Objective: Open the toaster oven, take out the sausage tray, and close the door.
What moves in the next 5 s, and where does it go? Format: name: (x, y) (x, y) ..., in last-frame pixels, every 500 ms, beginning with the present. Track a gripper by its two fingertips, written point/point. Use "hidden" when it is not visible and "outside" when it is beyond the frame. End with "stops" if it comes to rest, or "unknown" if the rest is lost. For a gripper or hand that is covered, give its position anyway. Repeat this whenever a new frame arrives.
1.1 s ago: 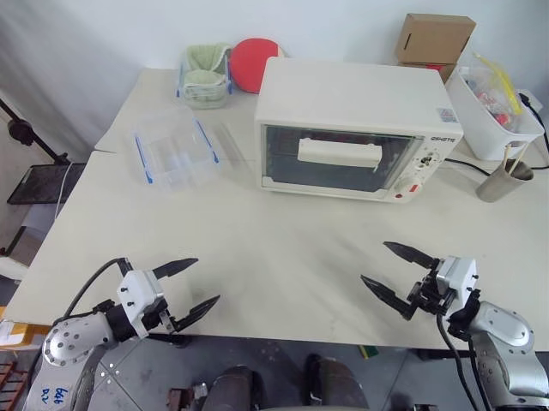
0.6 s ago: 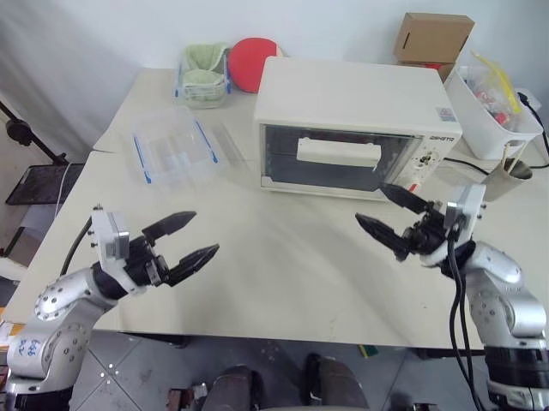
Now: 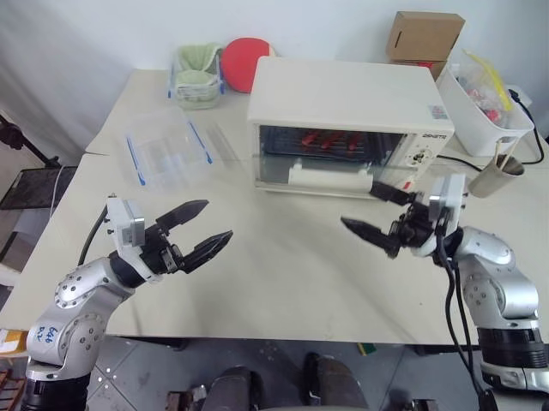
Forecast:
glass oven door with white handle: (329, 174) (331, 198) (335, 207) (323, 224) (322, 224) (319, 224) (315, 225) (312, 224) (310, 222) (311, 222) (314, 222)
metal tray: (317, 134) (323, 134) (329, 135) (321, 134) (321, 134) (318, 134) (311, 133) (310, 133) (311, 142) (307, 162) (298, 183)
red sausage: (314, 134) (319, 134) (325, 136) (318, 134) (318, 134) (316, 134) (309, 134) (306, 134) (307, 143) (305, 163) (301, 184)
red sausage: (335, 136) (340, 137) (346, 139) (339, 137) (339, 137) (335, 136) (329, 135) (327, 135) (328, 148) (325, 167) (318, 185)
red sausage: (355, 138) (360, 139) (366, 140) (359, 139) (359, 139) (356, 138) (350, 136) (347, 136) (349, 146) (347, 163) (340, 179)
left gripper: (208, 201)/(233, 231) (224, 159)/(238, 170) (274, 174)/(275, 176) (284, 213)/(286, 216) (261, 215)/(275, 231) (236, 199)/(264, 225) (237, 197)/(265, 223) (260, 163)/(287, 192) (261, 147)/(285, 171) (259, 158)/(277, 177) (257, 179)/(265, 190)
right gripper: (367, 184)/(341, 218) (365, 218)/(341, 256) (370, 223)/(345, 261) (443, 266)/(407, 294) (377, 173)/(341, 208) (343, 143)/(330, 152) (331, 143)/(327, 148) (319, 147)/(319, 151) (320, 162)/(319, 166) (317, 183)/(316, 187) (310, 203)/(310, 207)

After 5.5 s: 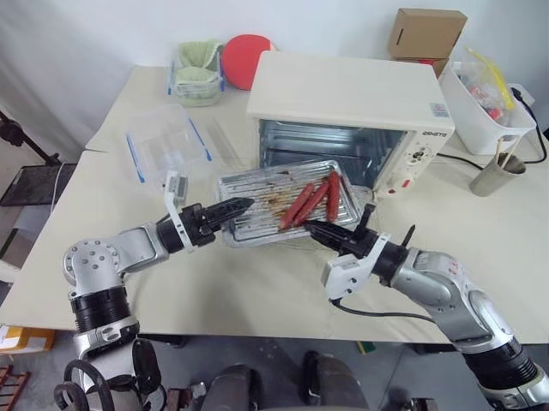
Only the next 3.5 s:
glass oven door with white handle: (317, 223) (317, 223) (317, 223) (317, 223) (319, 217) (326, 186) (334, 164) (342, 162)
metal tray: (289, 204) (279, 209) (262, 218) (214, 234) (174, 242) (176, 247) (225, 252) (283, 260)
red sausage: (297, 205) (288, 211) (273, 220) (230, 232) (192, 234) (194, 238) (238, 250) (288, 266)
red sausage: (311, 203) (305, 207) (290, 215) (244, 224) (203, 222) (204, 225) (252, 242) (305, 264)
red sausage: (333, 195) (324, 200) (308, 206) (259, 208) (212, 202) (209, 206) (262, 227) (323, 255)
left gripper: (255, 200)/(253, 204) (248, 207)/(246, 211) (235, 221)/(233, 226) (191, 243)/(191, 247) (161, 258)/(163, 262) (164, 263)/(166, 267) (205, 259)/(206, 263) (253, 258)/(252, 261)
right gripper: (303, 223)/(305, 227) (302, 221)/(300, 236) (317, 220)/(311, 248) (369, 236)/(366, 246) (383, 238)/(383, 240) (383, 201)/(383, 204) (405, 213)/(398, 232) (420, 254)/(402, 293)

